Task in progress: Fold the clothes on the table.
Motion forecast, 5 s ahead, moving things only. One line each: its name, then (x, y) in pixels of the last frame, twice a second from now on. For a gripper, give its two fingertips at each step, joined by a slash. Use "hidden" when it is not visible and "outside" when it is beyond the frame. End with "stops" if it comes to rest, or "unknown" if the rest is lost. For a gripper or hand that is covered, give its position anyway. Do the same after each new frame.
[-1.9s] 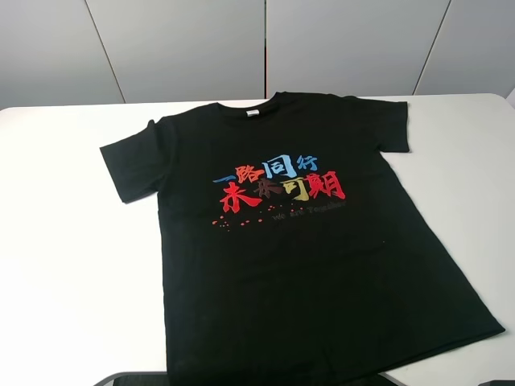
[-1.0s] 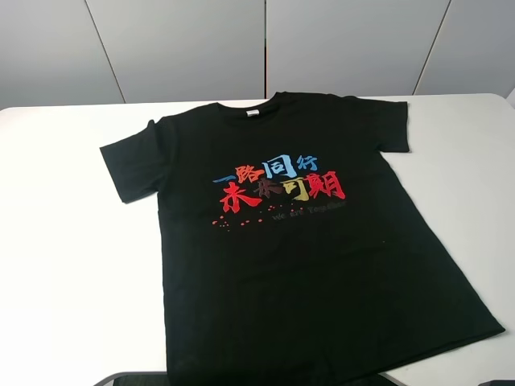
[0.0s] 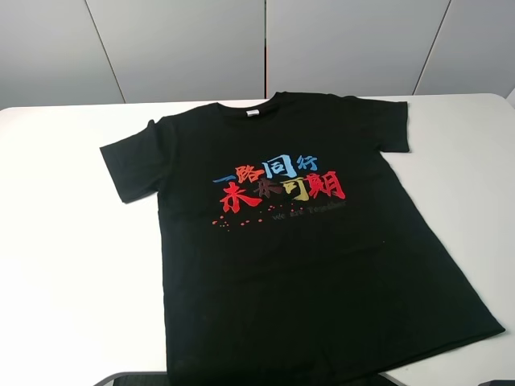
left gripper: outside outside outside outside (154, 211)/(161, 206) (159, 220)/(166, 213) (165, 230)/(172, 223) (165, 233)/(173, 224) (161, 231)/(168, 222) (159, 230)/(164, 224) (159, 227)/(163, 222)
right gripper: outside outside outside outside (401, 112)/(408, 120) (399, 111)/(406, 119) (396, 109)/(404, 117) (395, 109)/(403, 117) (395, 110)/(403, 118) (384, 122)/(392, 129) (367, 137)/(375, 143)

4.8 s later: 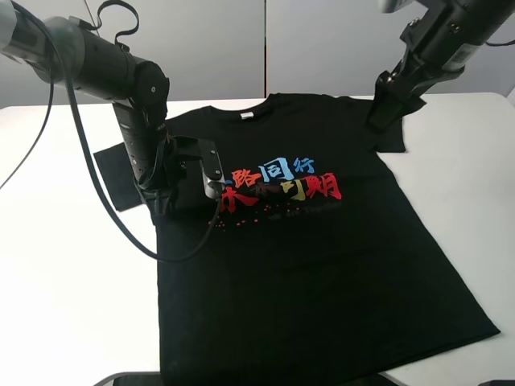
black printed T-shirt: (292, 240) (292, 240) (292, 240) (293, 235) (294, 227) (295, 219) (296, 211) (297, 204) (305, 178) (321, 133) (319, 118)
left gripper: (159, 227)/(163, 222) (159, 227)/(163, 222) (159, 227)/(163, 222) (161, 221)/(165, 216) (165, 212)/(169, 207) (168, 204)/(172, 197) (171, 195)/(175, 188) (175, 186)/(179, 179) (171, 155)/(176, 147) (161, 101)/(169, 92) (167, 63)/(177, 51)
right gripper: (369, 125)/(377, 131) (365, 150)/(373, 155) (361, 174)/(368, 179) (364, 177)/(370, 183) (370, 167)/(377, 173) (376, 156)/(383, 162) (383, 145)/(390, 152) (389, 135)/(397, 142) (412, 105)/(420, 113) (451, 52)/(463, 63) (437, 35)/(448, 47)

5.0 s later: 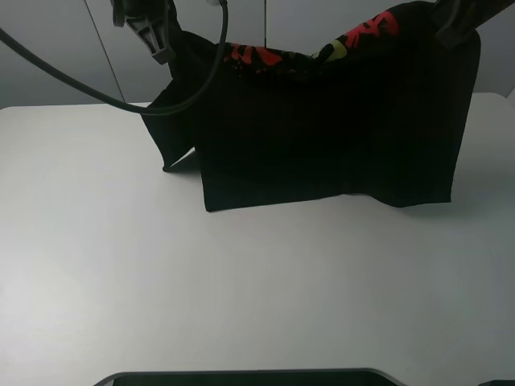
black printed T-shirt: (319, 118) (325, 123) (328, 131) (314, 163) stops
left gripper: (167, 63)/(177, 51) (167, 75)/(184, 57) (165, 88)/(189, 64) (153, 106)/(190, 99) (177, 161)/(209, 158) (203, 211)/(222, 212) (221, 230)/(226, 225) (225, 235)/(224, 224) (220, 236)/(222, 225) (224, 234)/(226, 226) (218, 232)/(221, 225)
right gripper: (437, 35)/(448, 47) (430, 59)/(441, 71) (424, 86)/(434, 97) (416, 115)/(429, 123) (409, 115)/(423, 123) (406, 111)/(420, 119) (403, 109)/(416, 117) stops

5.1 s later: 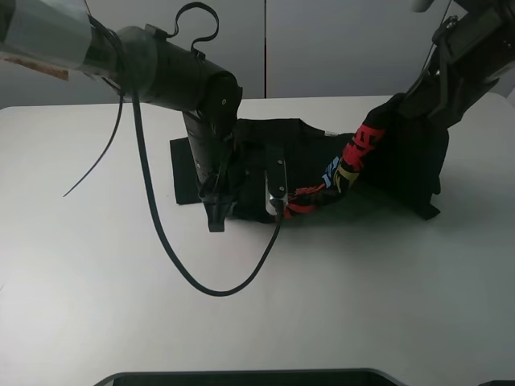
black printed T-shirt: (310, 163) (315, 170) (321, 177) (321, 169) (316, 165) (309, 173) (308, 175) (308, 175) (306, 175) (299, 177) (294, 178)
left gripper: (216, 232)/(219, 225) (210, 200)/(215, 194) (204, 168)/(211, 163) (202, 147)/(209, 142) (202, 136)/(208, 130) (204, 133)/(213, 130) (168, 133)/(208, 133) (173, 160)/(207, 159) (172, 173)/(203, 172) (163, 180)/(195, 179) (157, 184)/(191, 183)
right gripper: (400, 110)/(413, 118) (408, 124)/(420, 132) (416, 137)/(426, 145) (408, 132)/(416, 140) (391, 134)/(399, 141) (375, 147)/(386, 150) (385, 156)/(439, 154) (383, 158)/(438, 157) (386, 158)/(440, 159) (382, 164)/(433, 173) (374, 173)/(419, 185)

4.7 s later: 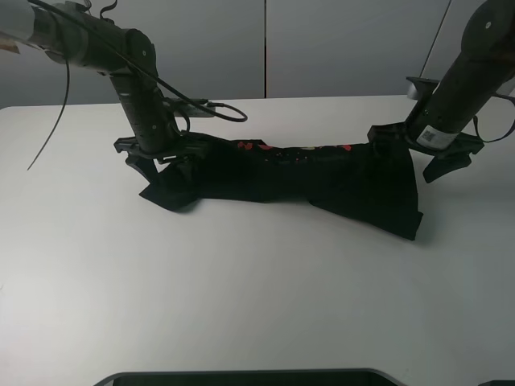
black printed T-shirt: (295, 178) (294, 178) (294, 178) (293, 175) (295, 165) (287, 154) (255, 152) (231, 158) (225, 159) (223, 161) (221, 163)
left gripper: (157, 184)/(191, 183) (157, 184)/(191, 183) (158, 183)/(191, 183) (158, 183)/(192, 183) (159, 183)/(193, 183) (160, 183)/(194, 183) (160, 183)/(194, 183) (161, 183)/(195, 183) (159, 165)/(194, 163) (154, 117)/(192, 114) (145, 95)/(184, 91)
right gripper: (376, 170)/(426, 183) (373, 175)/(413, 187) (370, 180)/(399, 191) (369, 174)/(385, 183) (367, 151)/(380, 159) (345, 124)/(357, 133) (286, 123)/(296, 131) (237, 146)/(245, 152) (222, 143)/(234, 149) (213, 137)/(234, 144) (197, 126)/(224, 137)

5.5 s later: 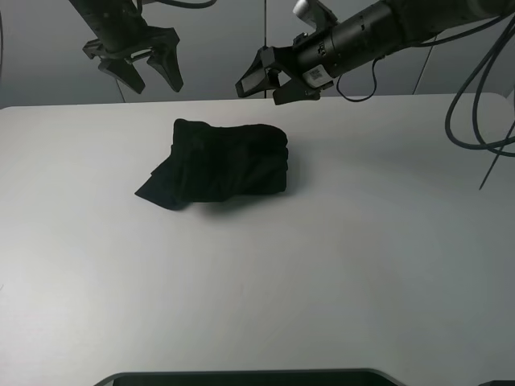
left gripper: (141, 93)/(179, 92) (171, 99)/(208, 104) (212, 120)/(246, 134) (209, 148)/(236, 161) (181, 148)/(204, 161) (178, 150)/(200, 163) (155, 50)/(196, 67) (57, 40)/(115, 60) (4, 150)/(21, 145) outside outside
right gripper: (239, 96)/(275, 103) (322, 129)/(362, 130) (365, 152)/(411, 156) (368, 146)/(416, 150) (368, 146)/(417, 150) (368, 145)/(417, 149) (403, 95)/(463, 93) outside outside outside outside

